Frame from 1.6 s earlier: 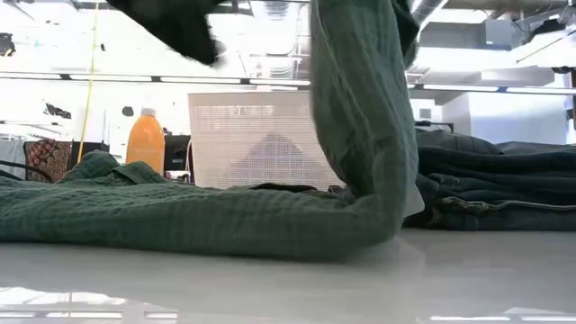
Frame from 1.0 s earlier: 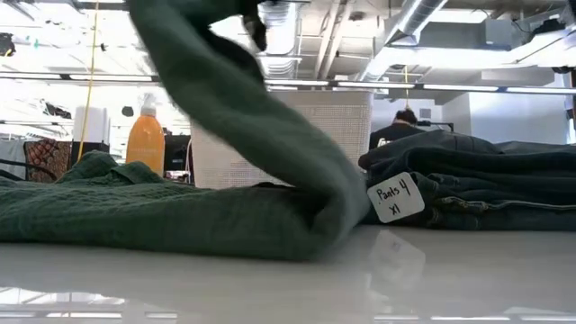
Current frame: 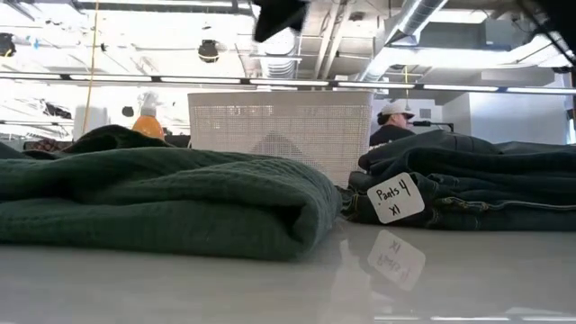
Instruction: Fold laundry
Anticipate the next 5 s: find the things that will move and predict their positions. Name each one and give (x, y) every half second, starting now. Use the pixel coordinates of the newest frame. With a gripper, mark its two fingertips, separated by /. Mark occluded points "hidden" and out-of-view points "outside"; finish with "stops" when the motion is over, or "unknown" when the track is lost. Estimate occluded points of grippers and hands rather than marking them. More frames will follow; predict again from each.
green shirt: (144, 200) (144, 200) (144, 200) (144, 204) (142, 196) (140, 188) (140, 191) stops
robot's left gripper: outside (171, 101)/(159, 102) (151, 141)/(137, 142) (129, 154)/(128, 154) (92, 116)/(92, 116) (106, 83)/(106, 83) (93, 102)/(87, 104) (97, 101)/(86, 108) (134, 72)/(131, 75) (126, 79)/(122, 86) (132, 68)/(126, 69)
robot's right gripper: (263, 2)/(262, 40) (236, 43)/(241, 68) (219, 127)/(221, 131) (210, 213)/(210, 213) (211, 220)/(212, 220) (213, 224)/(214, 224) stops

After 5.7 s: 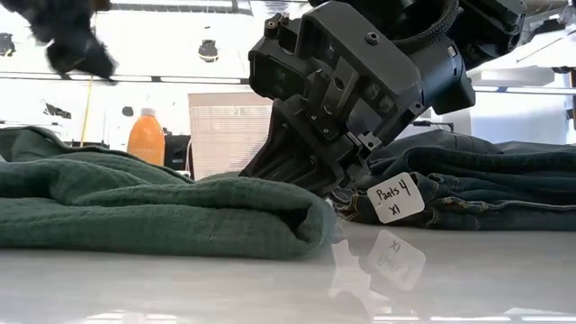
green shirt: (135, 202) (133, 202) (123, 205) (117, 207) (118, 210) (121, 214) (122, 216) (123, 217) (123, 218) (163, 216) (220, 205)
robot's left gripper: (118, 86)/(118, 73) (90, 74)/(53, 33) (35, 184)/outside (3, 167)/outside (91, 75)/(55, 48) (113, 192)/(88, 200) (109, 211)/(80, 219) (101, 215)/(67, 224) (106, 212)/(73, 222) (106, 212)/(73, 222) (184, 164)/(169, 146)
robot's right gripper: (210, 224)/(210, 225) (207, 221)/(208, 222) (210, 59)/(210, 63) (294, 110)/(298, 116) (300, 100)/(326, 135) (311, 123)/(340, 170) (275, 158)/(304, 219) (308, 157)/(343, 212) (290, 232)/(337, 284) (270, 242)/(296, 262) (404, 143)/(406, 146)

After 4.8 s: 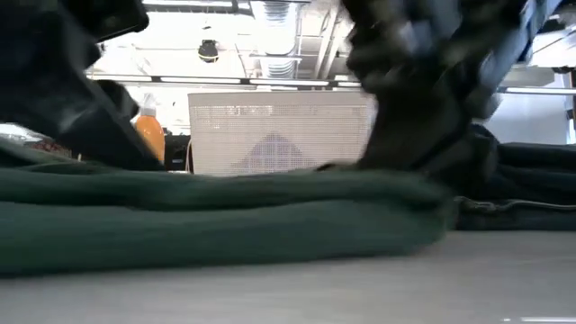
green shirt: (193, 214) (252, 206) (279, 216) (279, 219) (279, 221) (279, 221) (279, 221) (279, 221) (279, 221) (264, 214) (254, 219)
robot's left gripper: (161, 175)/(140, 164) (207, 89)/(168, 34) (230, 66)/(199, 5) outside (463, 51)/outside (477, 54)/(563, 22) (451, 58)/(527, 27) (398, 106)/(446, 101) (367, 200)/(407, 246) (279, 253)/(280, 258) (147, 210)/(145, 212)
robot's right gripper: (353, 193)/(356, 196) (438, 105)/(442, 119) outside outside outside outside outside outside outside outside outside

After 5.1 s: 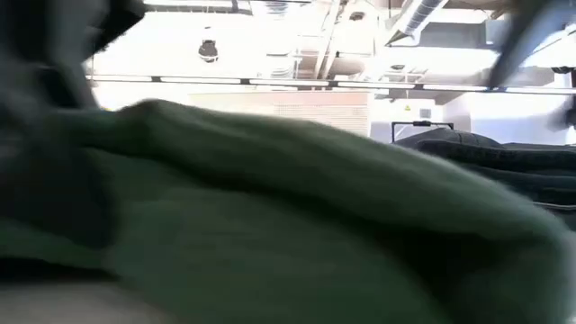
green shirt: (252, 221) (251, 189) (249, 158) (248, 126) (253, 112) (297, 89) (397, 76) (461, 99) (475, 122) (481, 131) (481, 133)
robot's left gripper: (111, 207)/(109, 209) (45, 278)/(42, 280) (65, 274)/(58, 279) (148, 91)/(113, 85) outside outside outside outside outside outside outside
robot's right gripper: outside/(489, 90) (423, 237)/(353, 176) (342, 281)/(306, 234) (412, 94)/(408, 94) outside outside outside (508, 40)/(510, 41) (560, 69)/outside (516, 19)/(525, 28) (509, 54)/(514, 61)

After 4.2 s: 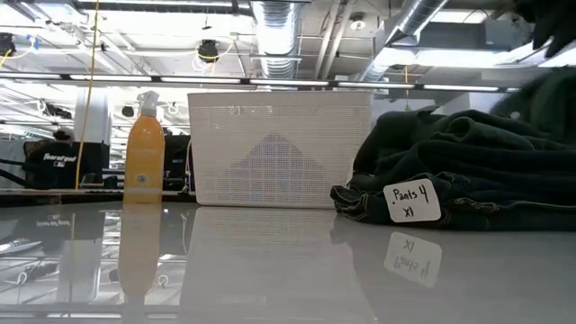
green shirt: (481, 131) (481, 132) (481, 134) (481, 135) (481, 135) (478, 133) (472, 136) (467, 140) stops
robot's left gripper: outside outside (420, 9)/(438, 4) (474, 82)/(493, 92) (464, 108)/(476, 123) (449, 138)/(451, 140) (449, 112)/(449, 112) (438, 141)/(438, 141) (422, 138)/(422, 140) (373, 73)/(375, 80) (311, 52)/(316, 52)
robot's right gripper: (540, 52)/(553, 60) (514, 36)/(522, 44) (514, 53)/(518, 60) (556, 66)/(559, 72) (562, 65)/(564, 71) (562, 65)/(564, 71) (574, 67)/(573, 74) outside outside (451, 4)/(450, 7) (454, 13)/(453, 15)

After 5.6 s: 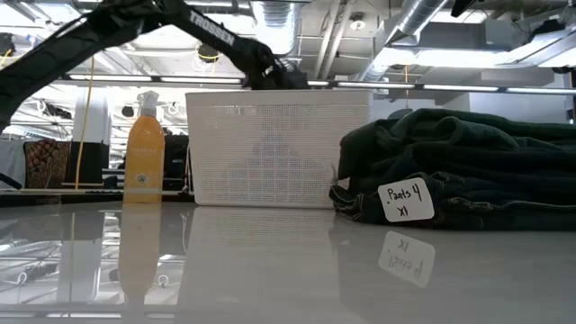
black garment: hidden (275, 148) (284, 111) (279, 92) (197, 126) (132, 183) (135, 200) (146, 198) (163, 194) (213, 172) (254, 167)
robot's left gripper: (287, 170)/(292, 169) (276, 190)/(276, 190) (301, 62)/(301, 62) outside outside outside outside outside outside outside outside
robot's right gripper: (455, 12)/(454, 15) (455, 12)/(453, 15) (455, 12)/(453, 15) outside outside (376, 23)/(374, 29) (216, 86)/(219, 89) (205, 165)/(217, 160) (233, 173)/(233, 173) (209, 8)/(209, 12) (194, 24)/(199, 34)

